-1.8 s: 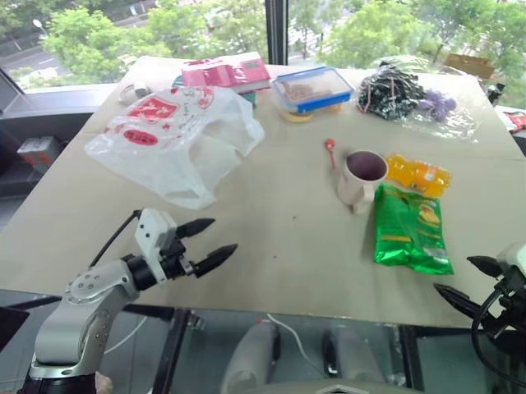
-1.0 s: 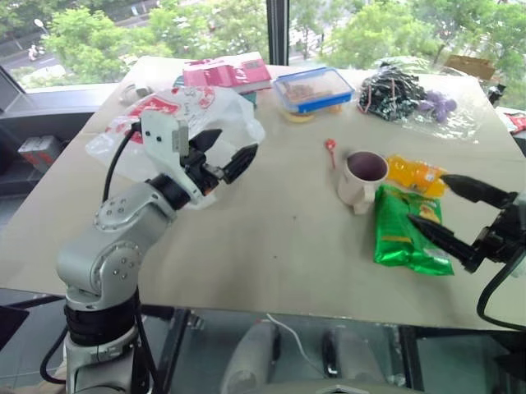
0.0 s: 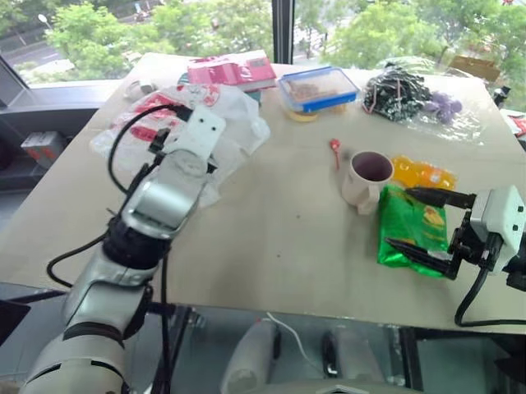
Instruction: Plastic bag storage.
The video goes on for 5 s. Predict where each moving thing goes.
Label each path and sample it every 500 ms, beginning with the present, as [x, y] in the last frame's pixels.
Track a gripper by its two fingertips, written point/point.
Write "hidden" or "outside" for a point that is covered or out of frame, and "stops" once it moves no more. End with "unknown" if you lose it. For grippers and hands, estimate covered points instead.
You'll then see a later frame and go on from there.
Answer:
white plastic bag with red print: [179, 141] [189, 147] [199, 153] [229, 155] [231, 153] [234, 154] [239, 155] [241, 148] [245, 152] stops
beige mug: [362, 180] [362, 180] [362, 180] [362, 180] [361, 177] [320, 167] [247, 147] [226, 131] hidden hidden hidden
green chip packet: [410, 230] [410, 230] [410, 230] [410, 230] [410, 230] [407, 229] [401, 226] [400, 223] [404, 224] stops
orange drink bottle: [414, 174] [414, 174] [414, 174] [414, 174] [414, 174] [410, 171] [403, 167] [401, 168] [405, 169] stops
red lollipop: [330, 151] [330, 151] [330, 151] [330, 151] [330, 151] [330, 151] hidden [320, 148] [324, 150] stops
left gripper: [173, 140]/[205, 154] [182, 148]/[202, 158] [191, 156]/[199, 161] [215, 144]/[218, 147] [216, 136]/[218, 139] [227, 135]/[229, 139] [241, 137]/[243, 141] [244, 139]/[246, 143] [241, 135]/[243, 139] stops
right gripper: [385, 239]/[405, 190] [379, 233]/[403, 186] [374, 227]/[401, 182] [373, 219]/[405, 189] [366, 205]/[385, 191] [324, 190]/[332, 185] [258, 168]/[263, 163] [251, 156]/[260, 149] [335, 196]/[362, 173] [383, 243]/[415, 219] [402, 255]/[422, 232]

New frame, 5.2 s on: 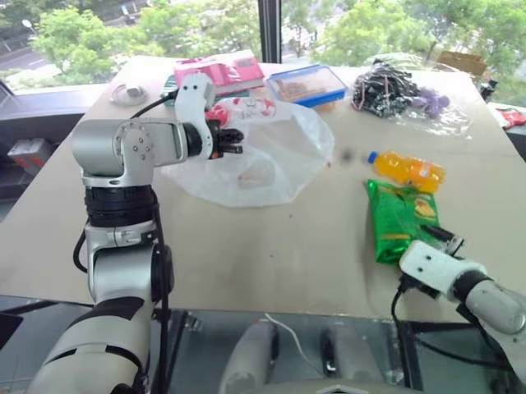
white plastic bag with red print: [247, 154] [245, 154] [243, 153] [242, 153] [243, 153] [244, 154] [246, 154] [242, 150] [238, 144] [236, 145] [228, 148]
green chip packet: [406, 225] [379, 206] [337, 173] [292, 157] [294, 169] [296, 172] [300, 157] [298, 139] [325, 120] [285, 120] [265, 144]
orange drink bottle: [407, 169] [407, 169] [407, 169] [407, 169] [407, 169] [407, 169] [407, 169] [407, 169] [397, 165] stops
red lollipop: [325, 150] [325, 150] hidden hidden hidden hidden hidden hidden [319, 147] [316, 147] [313, 147]
left gripper: [242, 134]/[244, 137] [242, 133]/[245, 136] [238, 136]/[239, 140] [237, 137]/[238, 140] [237, 134]/[239, 137] [242, 135]/[245, 139] [244, 139]/[246, 142] [246, 124]/[247, 127] stops
right gripper: [407, 249]/[422, 226] [376, 217]/[384, 201] [334, 173]/[341, 156] [288, 147]/[293, 128] [289, 169]/[296, 148] [312, 179]/[323, 147] [317, 158]/[320, 153] [312, 150]/[315, 147] [339, 126]/[342, 122] [298, 124]/[300, 121] [276, 151]/[284, 141]

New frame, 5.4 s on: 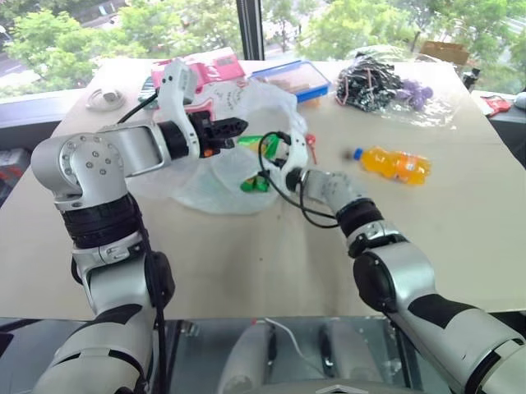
white plastic bag with red print: [222, 149] [219, 149] [219, 151] [222, 152] [228, 151] [225, 150] [232, 153] [236, 156] [240, 151] stops
green chip packet: [251, 163] [257, 167] [263, 170] [263, 171] [263, 171] [259, 174] [264, 182] [267, 187] [269, 186] [272, 182] [272, 180]
orange drink bottle: [394, 164] hidden [396, 165] [380, 162] [332, 158] [272, 152] [247, 162] [237, 166] [238, 162] [237, 157] [236, 155]
left gripper: [247, 122]/[248, 126] [241, 126]/[243, 129] [241, 131]/[242, 134] [251, 135]/[253, 139] [258, 135]/[259, 138] [264, 133]/[266, 136] [249, 129]/[250, 132] [242, 122]/[244, 125] [249, 110]/[250, 113] [236, 100]/[238, 103] [226, 91]/[229, 96]
right gripper: [260, 171]/[273, 156] [297, 165]/[321, 137] [358, 168]/[379, 146] [375, 177]/[388, 152] [330, 181]/[345, 150] [265, 168]/[280, 143] [271, 151]/[297, 126] [285, 165]/[310, 134] [272, 158]/[295, 124] [301, 162]/[327, 137] [313, 162]/[325, 154]

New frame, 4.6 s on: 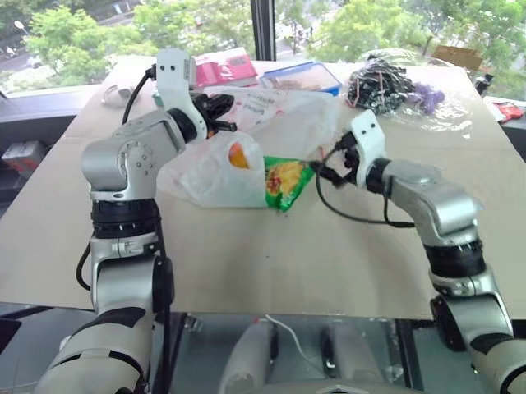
white plastic bag with red print: [245, 148] [240, 148] [243, 149] [239, 151] [237, 148] [235, 150] [232, 151] [231, 153] [230, 154] [228, 154] [240, 149]
red lollipop: [321, 149] [319, 148] [352, 151] [289, 147] hidden [280, 154] [280, 154] [280, 154] [280, 154] [280, 154] [270, 152]
left gripper: [232, 97]/[234, 101] [224, 89]/[227, 94] [228, 93]/[230, 97] [252, 103]/[254, 106] [245, 98]/[247, 102] [235, 101]/[237, 105] [237, 112]/[240, 117] [241, 154]/[251, 166] [245, 196]/[262, 216] [275, 206]/[295, 224] [275, 191]/[277, 195]
right gripper: [309, 163]/[337, 141] [314, 162]/[321, 158] [358, 160]/[362, 158] [303, 160]/[307, 158] [264, 145]/[277, 132] [308, 140]/[330, 119] [307, 134]/[322, 127] [311, 135]/[328, 127] [314, 135]/[334, 128] [312, 134]/[332, 127] [334, 129]/[336, 126]

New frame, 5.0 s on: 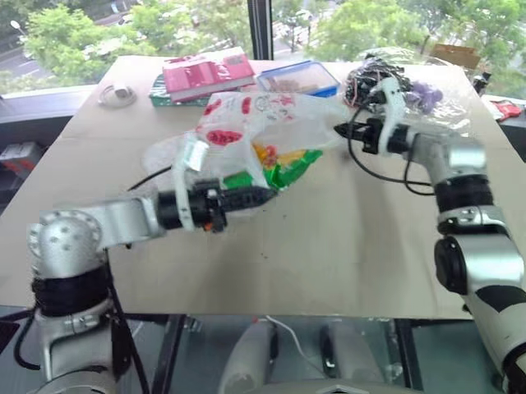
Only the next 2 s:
white plastic bag with red print: [240, 149] [296, 70] [361, 63] [369, 84] [349, 143]
green chip packet: [272, 172] [278, 70] [320, 77] [339, 101] [358, 143]
orange drink bottle: [245, 152] [325, 115] [365, 114] [376, 114] [361, 129]
left gripper: [275, 191]/[277, 195] [160, 0]/[164, 0] [247, 0]/[250, 0] [275, 24]/[278, 26] [285, 120]/[287, 124]
right gripper: [334, 129]/[336, 126] [419, 0]/[422, 0] [497, 0]/[500, 0] [489, 35]/[493, 34] [401, 176]/[406, 172]

